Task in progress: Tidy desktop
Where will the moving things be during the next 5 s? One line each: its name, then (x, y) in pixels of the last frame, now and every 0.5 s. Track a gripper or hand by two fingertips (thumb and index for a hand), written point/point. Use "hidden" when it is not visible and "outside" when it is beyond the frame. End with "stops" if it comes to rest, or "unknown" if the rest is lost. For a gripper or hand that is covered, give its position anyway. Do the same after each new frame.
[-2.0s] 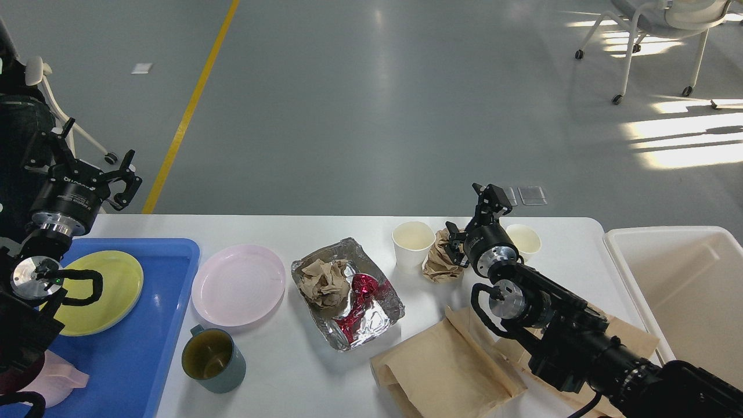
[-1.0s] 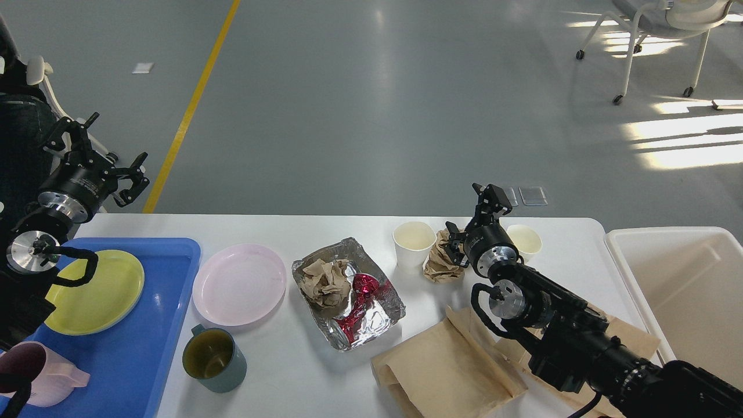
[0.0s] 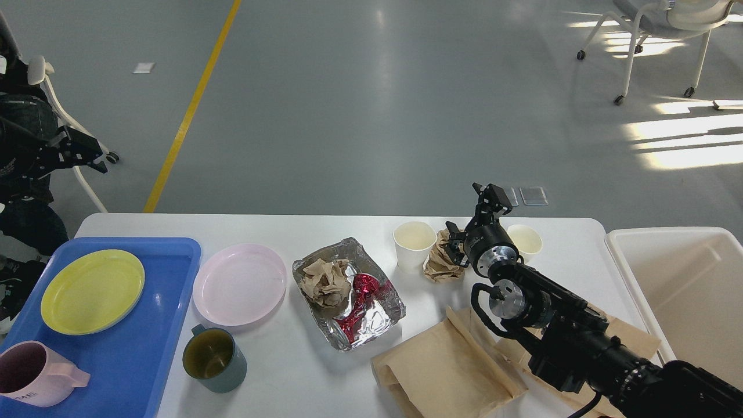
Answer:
dark green mug: (214, 359) (214, 359) (214, 359) (214, 359) (214, 359) (214, 359) (215, 359) (223, 358) (224, 338) (171, 319) (103, 327)
robot's left gripper: (98, 165)/(46, 188) (147, 217)/(88, 218) (174, 271)/(117, 269) (201, 317)/(146, 311) (207, 336)/(155, 331) (210, 349)/(173, 345) (204, 351)/(188, 349) (198, 352)/(198, 352) (200, 331)/(200, 331) (142, 317)/(142, 317) (71, 329)/(71, 330)

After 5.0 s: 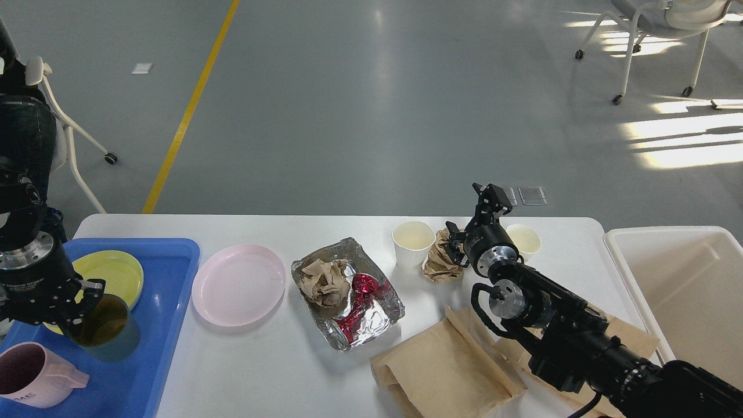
dark green mug: (103, 327) (98, 337) (107, 345) (109, 349) stops
robot's left gripper: (71, 330)/(71, 330) (69, 342)/(67, 342) (80, 353)/(76, 354) (90, 349)/(69, 354) (101, 344)/(52, 353) (94, 273)/(35, 280) (165, 226)/(111, 228) (243, 260)/(195, 249) (259, 292)/(215, 279) (275, 298)/(234, 288) (281, 314)/(241, 303)

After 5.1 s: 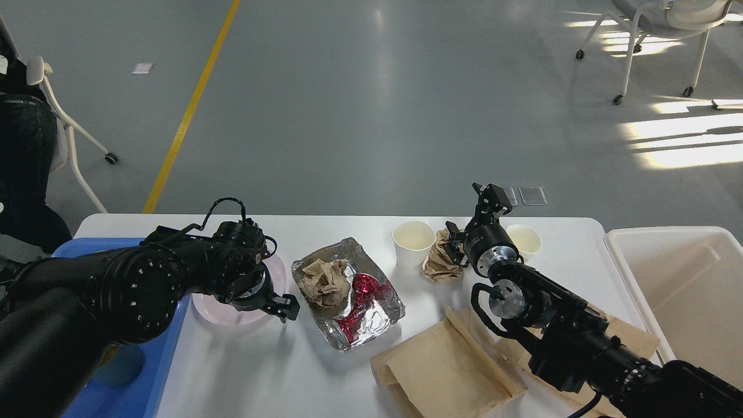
pink plate: (239, 286) (239, 286) (239, 286) (231, 295) (216, 310) (221, 292) (209, 266) (169, 250) (92, 272) (69, 283) (65, 275)
robot's left gripper: (280, 314)/(242, 304) (270, 314)/(242, 305) (266, 317)/(245, 309) (255, 317)/(255, 317) (257, 320)/(257, 320) (258, 297)/(258, 297) (257, 255)/(257, 255) (232, 242)/(232, 242) (140, 267)/(140, 267) (121, 272)/(121, 272) (111, 262)/(111, 262)

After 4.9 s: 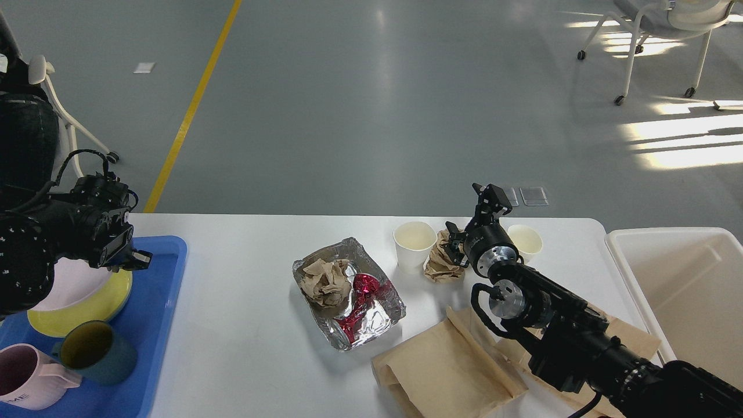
pink plate: (65, 273) (63, 281) (81, 290) stops
robot's left gripper: (111, 262)/(111, 262) (109, 273)/(109, 273) (124, 267)/(108, 264) (138, 251)/(95, 245) (66, 104)/(10, 119) (68, 89)/(29, 118) (66, 72)/(80, 119) (80, 60)/(110, 104) (91, 80)/(119, 121) (117, 90)/(145, 130) (117, 100)/(149, 134)

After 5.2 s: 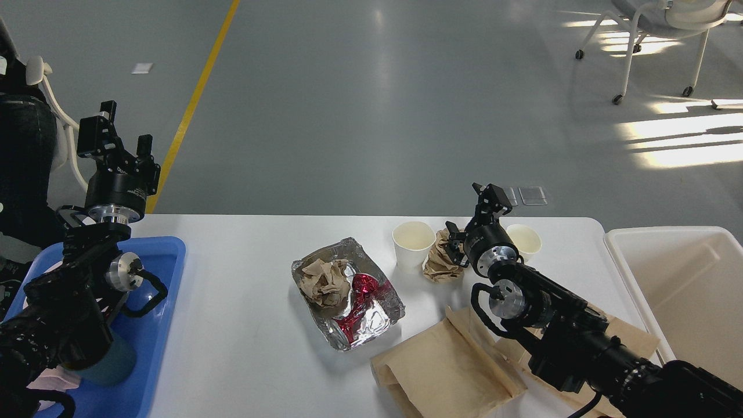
robot's left gripper: (111, 104)/(143, 135) (115, 114)/(147, 145) (129, 115)/(160, 146) (169, 145)/(189, 182) (161, 142)/(185, 178) (148, 136)/(175, 170) stops
robot's right gripper: (474, 185)/(450, 220) (474, 185)/(450, 220) (474, 185)/(450, 220) (474, 185)/(450, 220) (474, 184)/(450, 219) (474, 185)/(450, 220) (474, 184)/(450, 219) (474, 185)/(450, 220) (469, 182)/(445, 218) (470, 154)/(444, 190) (530, 124)/(501, 160)

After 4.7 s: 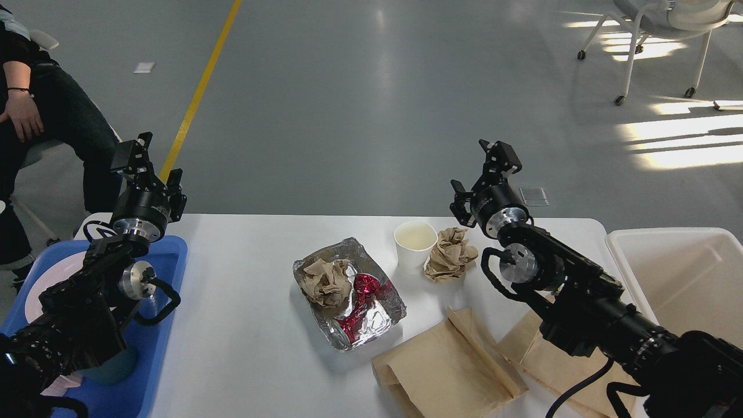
human hand: (1, 121)/(22, 140) (0, 123)/(17, 143) (0, 134)/(4, 151) outside outside outside outside outside outside outside outside
robot's right gripper: (486, 140)/(460, 176) (565, 113)/(529, 147) (601, 112)/(563, 146) (611, 131)/(576, 166) (605, 134)/(572, 170) (537, 116)/(530, 158) (499, 146)/(528, 175) (491, 191)/(532, 208) (479, 184)/(520, 202) (486, 186)/(530, 201) (501, 196)/(553, 202)

